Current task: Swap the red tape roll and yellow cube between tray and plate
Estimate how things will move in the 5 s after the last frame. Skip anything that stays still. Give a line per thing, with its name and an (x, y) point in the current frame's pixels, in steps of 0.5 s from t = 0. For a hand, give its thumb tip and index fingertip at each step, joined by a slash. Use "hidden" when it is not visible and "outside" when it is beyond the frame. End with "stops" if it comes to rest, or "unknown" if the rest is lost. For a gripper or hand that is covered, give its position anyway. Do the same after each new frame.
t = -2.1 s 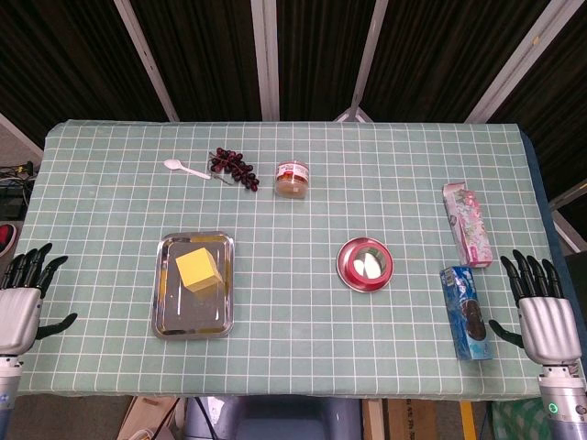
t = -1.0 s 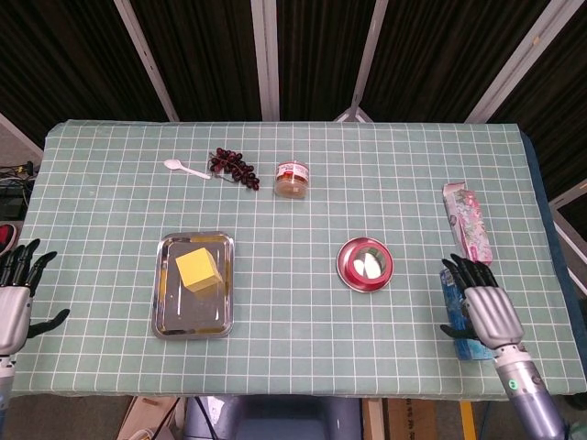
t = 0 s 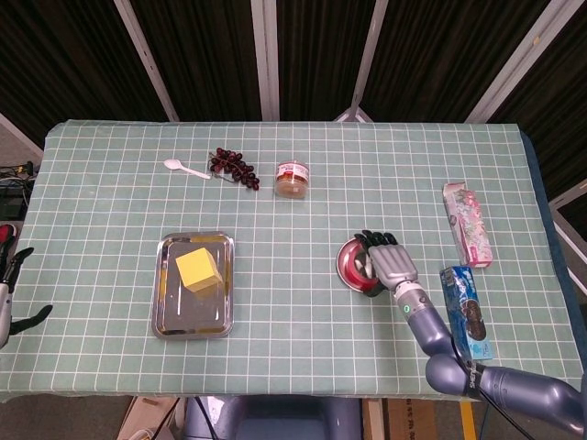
red tape roll: (365, 263) (362, 261) (350, 253) (313, 236) (301, 239) stops
yellow cube: (199, 270) (199, 270) (199, 270) (199, 270) (199, 270) (199, 270) (199, 270) (201, 271) (205, 272) (208, 272) (224, 275)
left robot hand: (50, 306)/(32, 249) (50, 305)/(30, 248) (49, 304)/(28, 247) (49, 303)/(28, 246) (55, 305)/(37, 247) (90, 295)/(82, 235) (147, 290)/(159, 231) (179, 302)/(196, 247) (198, 299)/(216, 246) (210, 292)/(227, 247) (233, 287)/(243, 256)
right robot hand: (366, 292)/(355, 236) (363, 287)/(353, 234) (348, 275)/(340, 228) (311, 260)/(300, 210) (305, 262)/(291, 205) (372, 295)/(365, 230) (454, 349)/(456, 279) (464, 345)/(471, 275) (464, 343)/(474, 273) (464, 343)/(476, 274) (467, 339)/(482, 271)

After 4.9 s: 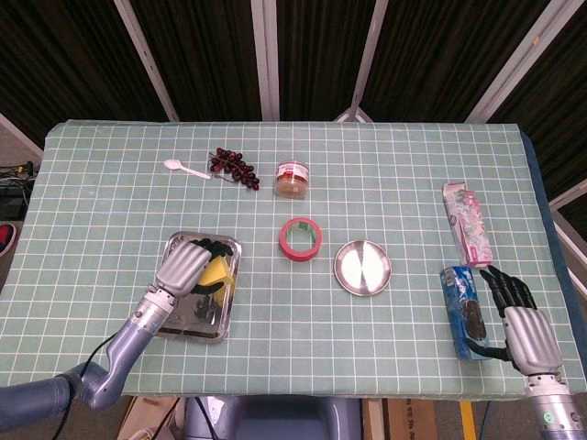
red tape roll: (301, 239) (301, 239) (301, 239) (301, 239) (301, 239) (303, 238) (305, 236) (305, 245) (306, 230) (227, 232) (199, 261)
yellow cube: (213, 273) (268, 282) (282, 295) stops
left robot hand: (222, 284)/(231, 253) (276, 296)/(291, 266) (282, 316)/(305, 279) (287, 288)/(310, 242) (293, 264)/(315, 218) (302, 267)/(320, 223) (307, 268)/(326, 225) (305, 268)/(323, 229) (308, 255)/(326, 215) (228, 256)/(246, 213) (195, 284)/(216, 241)
right robot hand: (466, 340)/(481, 271) (470, 336)/(488, 269) (478, 335)/(499, 267) (488, 332)/(512, 265) (495, 328)/(521, 263) (499, 328)/(526, 264) (497, 327)/(526, 263) (495, 328)/(523, 263) (496, 327)/(524, 263) (489, 328)/(515, 263) (487, 329)/(512, 264)

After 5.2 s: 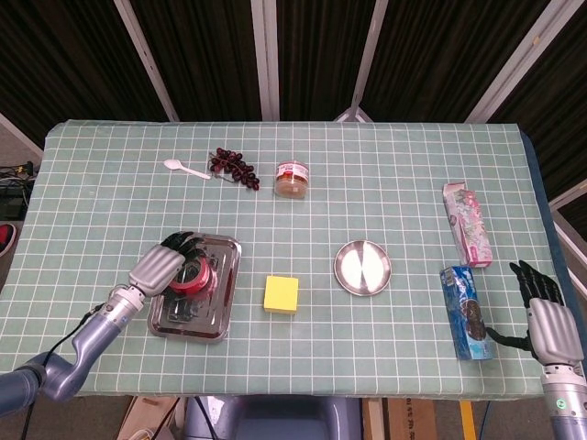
yellow cube: (282, 295) (282, 295) (282, 295) (282, 295) (282, 295) (282, 296) (297, 283) (341, 264) (371, 262) (371, 267) (371, 268)
left robot hand: (182, 295)/(204, 252) (172, 292)/(186, 244) (126, 303)/(131, 252) (90, 311)/(86, 258) (73, 306)/(62, 254) (68, 302)/(53, 249) (66, 301)/(51, 248) (75, 300)/(62, 248) (79, 301)/(68, 249) (78, 301)/(67, 249) (77, 305)/(66, 252)
right robot hand: (486, 329)/(511, 264) (464, 320)/(477, 254) (418, 315)/(416, 247) (355, 326)/(341, 259) (297, 336)/(275, 274) (285, 321)/(269, 267) (298, 305)/(287, 260) (340, 286)/(333, 240) (369, 283)/(364, 233) (380, 287)/(375, 225) (426, 287)/(432, 223)

